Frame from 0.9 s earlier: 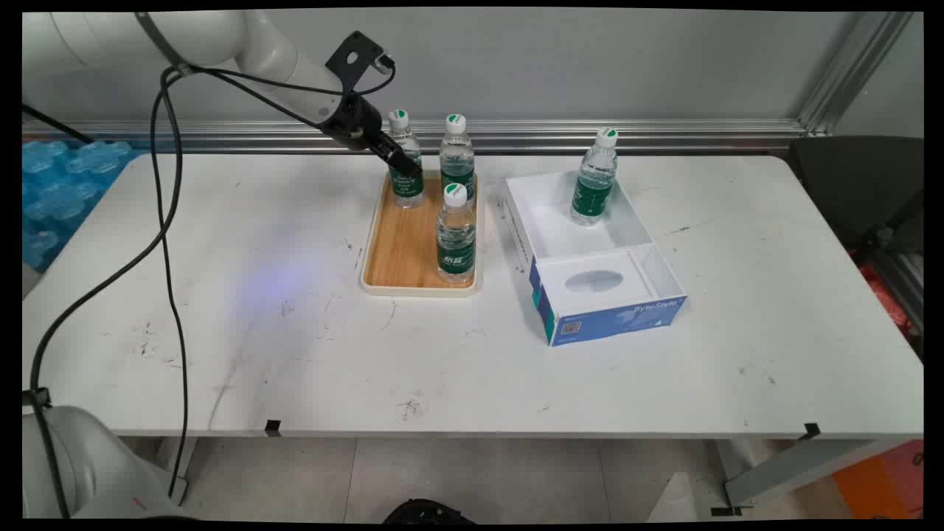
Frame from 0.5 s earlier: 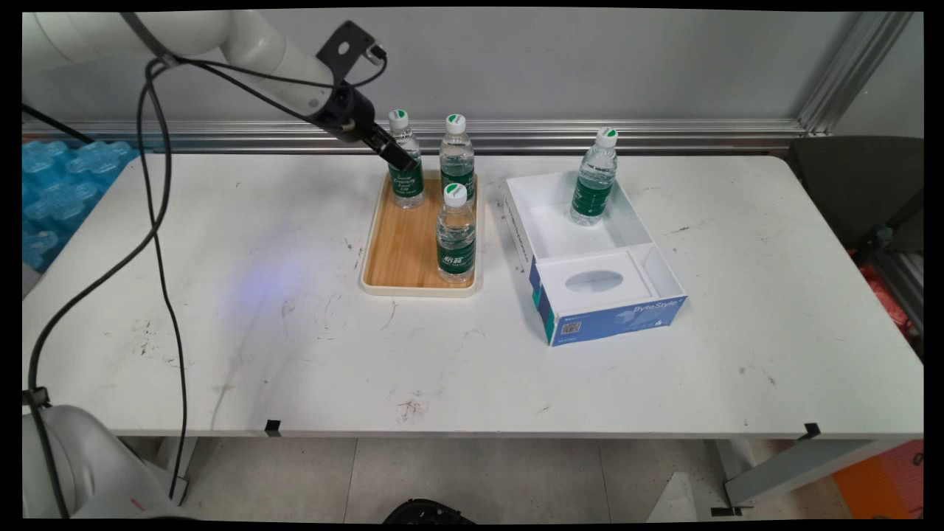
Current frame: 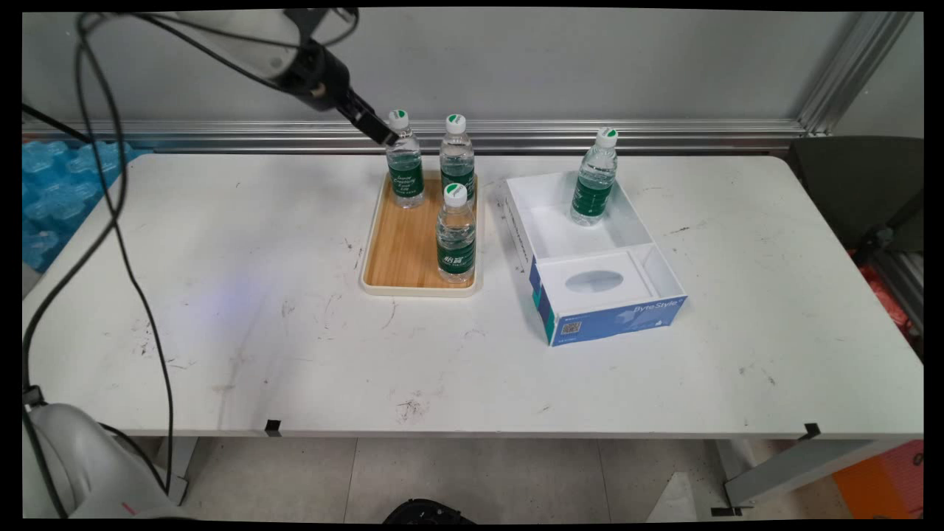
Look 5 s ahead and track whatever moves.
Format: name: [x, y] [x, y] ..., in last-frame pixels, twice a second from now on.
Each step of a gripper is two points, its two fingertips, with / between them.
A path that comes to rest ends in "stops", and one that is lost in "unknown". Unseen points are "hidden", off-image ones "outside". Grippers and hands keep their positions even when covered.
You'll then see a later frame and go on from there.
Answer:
clear water bottle with green label: [594, 180] [594, 180] [594, 180] [594, 180] [594, 180] [594, 180] [594, 180] [594, 180] [598, 163] [602, 145] [606, 127]
black robot gripper: [391, 143]/[394, 131] [385, 104]/[391, 95] [425, 80]/[431, 71] [495, 93]/[501, 82] [542, 120]/[545, 104] [587, 147]/[587, 127] [611, 170]/[606, 148] [618, 178]/[612, 156] [621, 162]/[616, 141] [625, 143]/[620, 125] [628, 125]/[624, 109]

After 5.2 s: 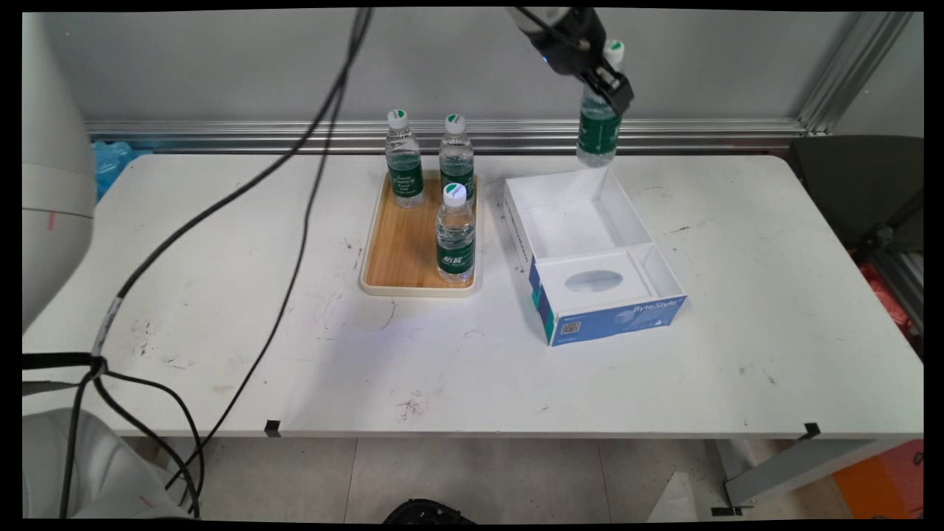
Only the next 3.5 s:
clear water bottle with green label: [602, 109] [557, 79] [481, 77] [445, 101] [410, 125] [397, 149] [400, 175] [404, 200]
black robot gripper: [622, 108]/[621, 91] [576, 75]/[577, 62] [496, 71]/[499, 59] [459, 98]/[461, 85] [423, 126]/[424, 112] [410, 153]/[410, 138] [412, 178]/[411, 163] [414, 204]/[413, 188]

